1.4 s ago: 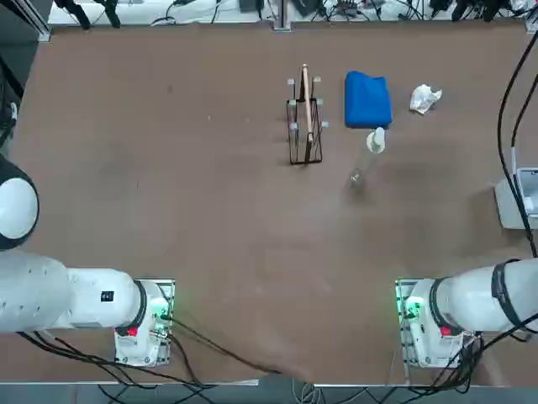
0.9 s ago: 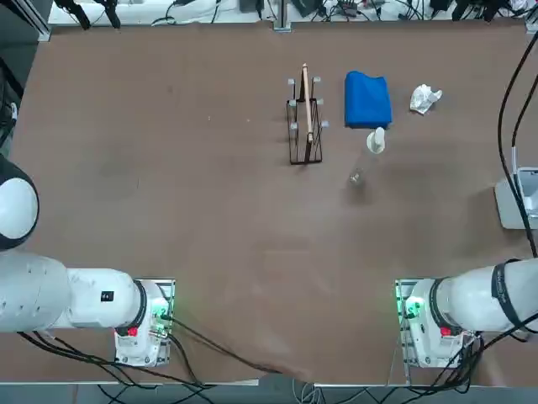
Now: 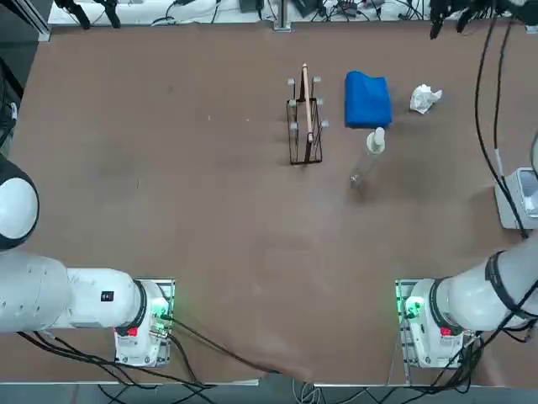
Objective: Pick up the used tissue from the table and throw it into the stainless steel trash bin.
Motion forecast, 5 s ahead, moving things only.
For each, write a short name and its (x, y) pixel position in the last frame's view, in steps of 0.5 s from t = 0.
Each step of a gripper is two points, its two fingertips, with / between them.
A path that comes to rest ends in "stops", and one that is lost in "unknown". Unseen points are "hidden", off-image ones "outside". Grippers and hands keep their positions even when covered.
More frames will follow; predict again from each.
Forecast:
crumpled white tissue: (425, 98) (425, 98) (425, 98) (425, 99) (425, 100) (428, 102) (443, 99) (479, 99) (517, 119) (533, 135) (536, 178)
right gripper: (432, 39)/(459, 32) (426, 61)/(446, 50) (417, 81)/(435, 70) (412, 96)/(427, 86) (412, 104)/(424, 94) (417, 104)/(425, 96) (433, 97)/(440, 90) (466, 97)/(473, 91) (504, 116)/(512, 110) (528, 145)/(533, 140) (535, 168)/(536, 163)

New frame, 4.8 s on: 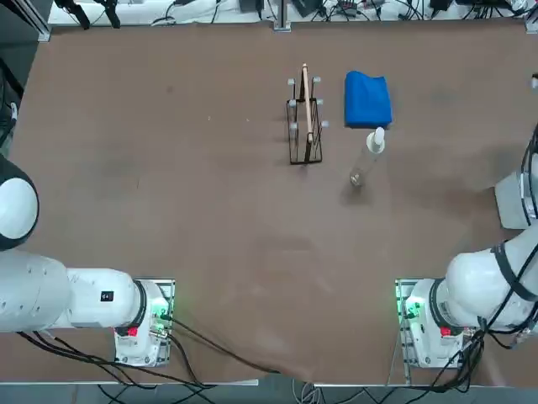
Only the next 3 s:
crumpled white tissue: hidden (536, 186) (534, 197) stops
right gripper: (535, 160)/(536, 156) (534, 171)/(536, 167) outside (527, 90)/(536, 88) (506, 53)/(532, 51) (474, 21)/(506, 20) (459, 12)/(491, 12)

